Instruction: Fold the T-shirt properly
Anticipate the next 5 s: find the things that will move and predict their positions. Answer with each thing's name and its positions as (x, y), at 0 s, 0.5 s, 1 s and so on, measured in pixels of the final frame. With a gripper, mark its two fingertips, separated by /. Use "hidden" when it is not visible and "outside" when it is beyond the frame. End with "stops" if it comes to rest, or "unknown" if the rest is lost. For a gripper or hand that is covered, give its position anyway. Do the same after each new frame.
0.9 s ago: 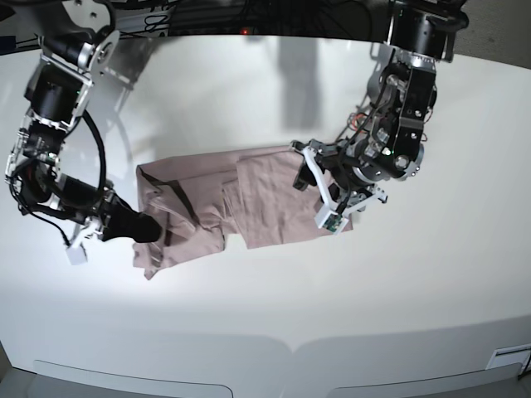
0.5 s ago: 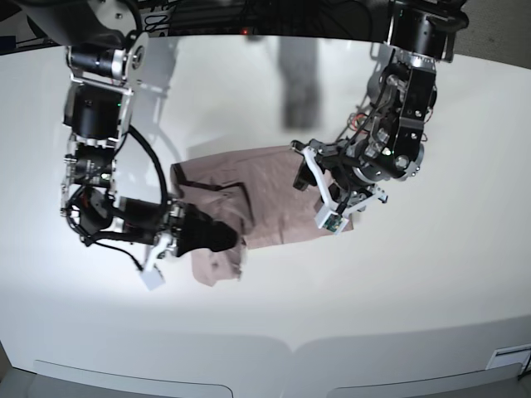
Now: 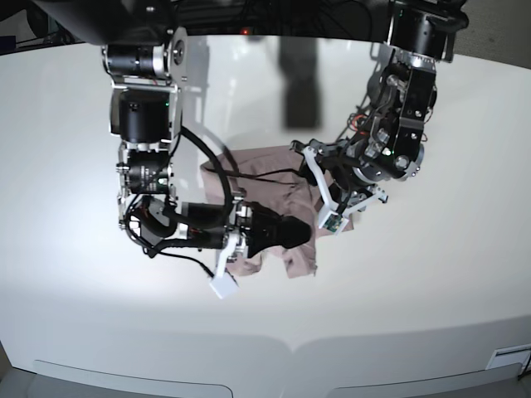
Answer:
pink T-shirt: (275, 204) (283, 210) (285, 211) (290, 207) (296, 204) (301, 201) (304, 200) (307, 200) (310, 197) (313, 192) (307, 184)
robot's left gripper: (323, 195)/(301, 182) (328, 201)/(306, 188) (338, 221)/(316, 207) (396, 248)/(373, 235) (431, 252)/(408, 240) (431, 252)/(408, 240) (393, 247)/(368, 240) (343, 208)/(318, 200) (362, 180)/(337, 170) (375, 183)/(352, 174) (377, 193)/(354, 184)
robot's right gripper: (299, 245)/(297, 245) (311, 253)/(309, 253) (307, 255)/(305, 255) (308, 253)/(306, 253) (333, 244)/(332, 244) (340, 241)/(333, 241) (308, 259)/(294, 263) (260, 257)/(245, 262) (269, 208)/(257, 219) (245, 184)/(234, 194) (255, 126)/(245, 139)

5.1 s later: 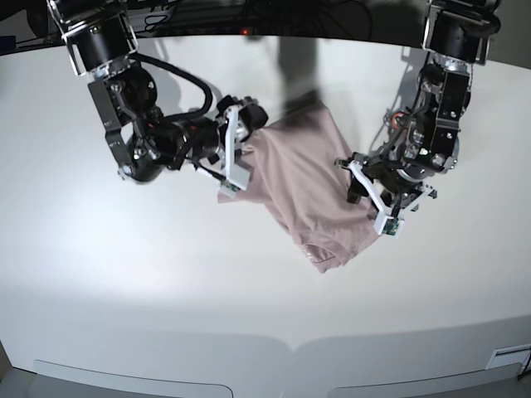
pink T-shirt: (305, 182) (306, 183) (310, 183) (316, 176) (320, 172) stops
robot's left gripper: (377, 195)/(354, 187) (375, 198)/(352, 190) (376, 199)/(353, 190) (368, 200)/(347, 188) (369, 205)/(347, 194) (408, 229)/(384, 222) (488, 190)/(461, 184) (524, 42)/(499, 38) outside outside outside
robot's right gripper: (258, 115)/(248, 128) (286, 110)/(277, 125) (274, 199)/(262, 214) (286, 159)/(274, 171) (295, 153)/(284, 165) (268, 221)/(254, 231) (211, 157)/(197, 173) (122, 49)/(105, 63) outside outside outside

